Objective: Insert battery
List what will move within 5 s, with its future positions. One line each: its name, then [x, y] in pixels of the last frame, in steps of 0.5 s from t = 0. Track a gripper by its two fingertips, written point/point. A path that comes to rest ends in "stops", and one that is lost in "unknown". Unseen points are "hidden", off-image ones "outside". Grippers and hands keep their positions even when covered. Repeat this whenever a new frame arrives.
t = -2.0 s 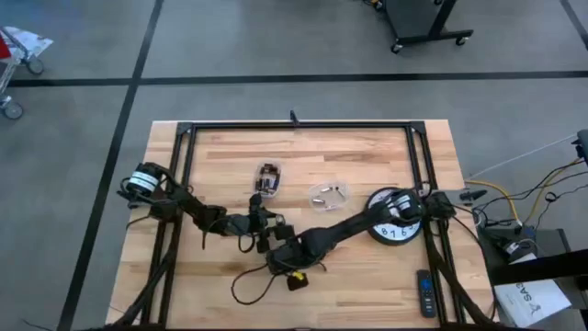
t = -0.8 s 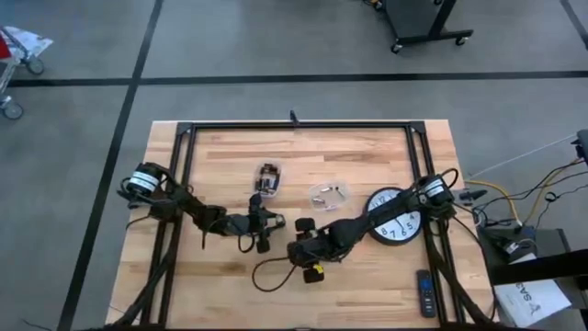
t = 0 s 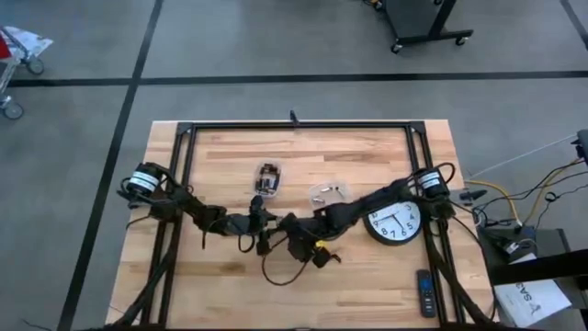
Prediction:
left gripper: [282, 218]/[282, 227] [282, 219]/[281, 229] [284, 218]/[282, 232] [285, 214]/[285, 229] [284, 213]/[283, 231] [302, 226]/[300, 240] [306, 222]/[306, 235] [308, 222]/[307, 235] [308, 224]/[308, 235] [308, 227]/[309, 235] [309, 230]/[311, 234]
right gripper: [294, 238]/[298, 243] [296, 237]/[300, 242] [297, 237]/[300, 242] [297, 236]/[300, 241] [302, 234]/[306, 238] [308, 229]/[311, 234] stops

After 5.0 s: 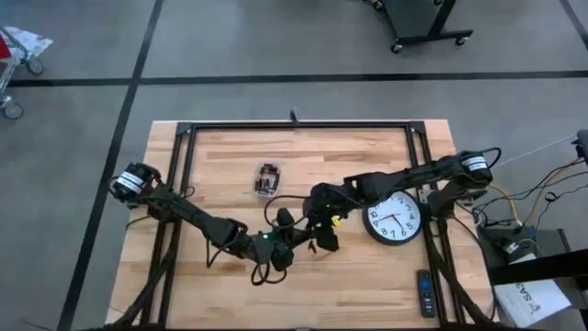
black flashlight cap with strap: [309, 232] [309, 231] [310, 231] [310, 231] [310, 231] [309, 231] [307, 230] [304, 223] [301, 221] [285, 221] [277, 224]
left gripper: [309, 230]/[311, 234] [308, 228]/[311, 234] [308, 227]/[311, 233] [307, 222]/[309, 238] [308, 227]/[310, 234] [308, 228]/[310, 233] [306, 226]/[308, 231] [306, 219]/[306, 225] [303, 218]/[301, 224] [289, 216]/[285, 225] [283, 218]/[279, 226]
right gripper: [308, 227]/[311, 232] [308, 227]/[311, 232] [308, 227]/[311, 233] [308, 227]/[311, 233] [308, 227]/[311, 233] [308, 223]/[314, 233] [316, 213]/[317, 228] [310, 216]/[310, 229] [300, 213]/[298, 225] [284, 215]/[283, 223] [275, 220]/[275, 226]

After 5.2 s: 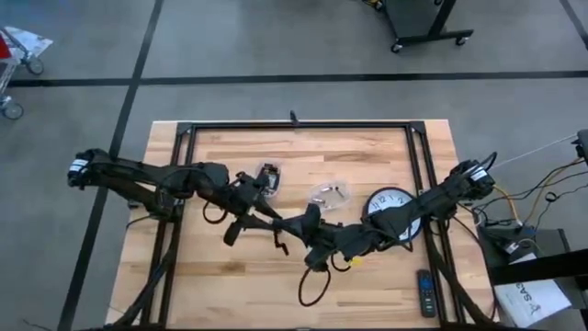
left gripper: [282, 219]/[277, 227] [281, 219]/[277, 227] [280, 219]/[277, 227] [280, 219]/[277, 227] [280, 219]/[277, 227] [280, 219]/[277, 227] [282, 215]/[275, 228] [271, 213]/[264, 230] [263, 218]/[260, 231] [260, 212]/[260, 224] [270, 212]/[270, 226]

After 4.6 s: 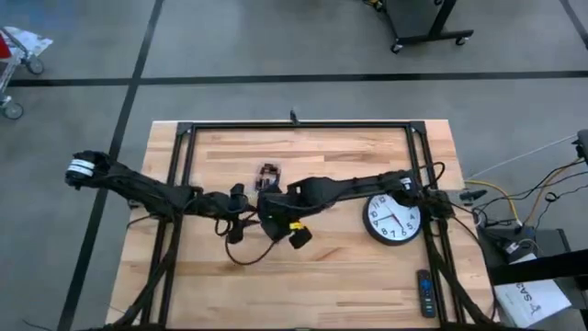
left gripper: [260, 211]/[260, 222] [273, 212]/[272, 227] [282, 218]/[278, 233] [287, 218]/[284, 232] [288, 219]/[286, 231] [288, 220]/[287, 230] [288, 220]/[287, 230] [288, 220]/[287, 230] [289, 220]/[287, 230] [291, 220]/[289, 230] [294, 221]/[292, 230]
right gripper: [270, 225]/[275, 230] [274, 224]/[278, 229] [278, 225]/[283, 230] [284, 225]/[288, 230] [285, 226]/[290, 230] [284, 226]/[289, 231] [283, 226]/[288, 231] [283, 226]/[288, 231] [284, 226]/[289, 231] [287, 227]/[291, 231] [289, 227]/[294, 232]

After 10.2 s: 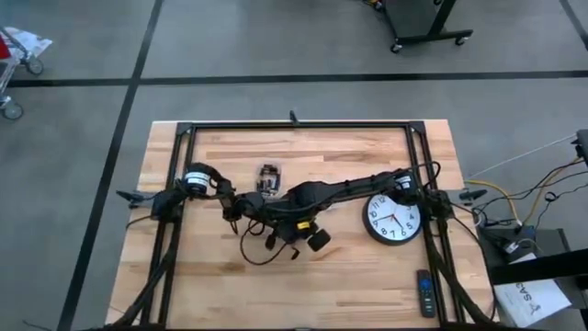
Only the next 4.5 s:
black flashlight cap with strap: [290, 237] [290, 237] [293, 234] [294, 233] [296, 233] [299, 233] [301, 234] stops
clear tub of dark batteries: [268, 179] [268, 179] [268, 179] [270, 180] [277, 183] [282, 186] stops
left gripper: [293, 216]/[288, 234] [290, 213]/[285, 232] [282, 205]/[280, 222] [287, 208]/[285, 227] [293, 214]/[291, 233] [297, 218]/[295, 234] [301, 221]/[299, 237] [305, 225]/[303, 239] [308, 227]/[307, 240] [310, 228]/[308, 240]
right gripper: [288, 234]/[293, 238] [288, 234]/[293, 238] [291, 231]/[296, 235] [293, 229]/[297, 234] [294, 229]/[298, 234] [296, 229]/[300, 234] [298, 230]/[303, 235] stops

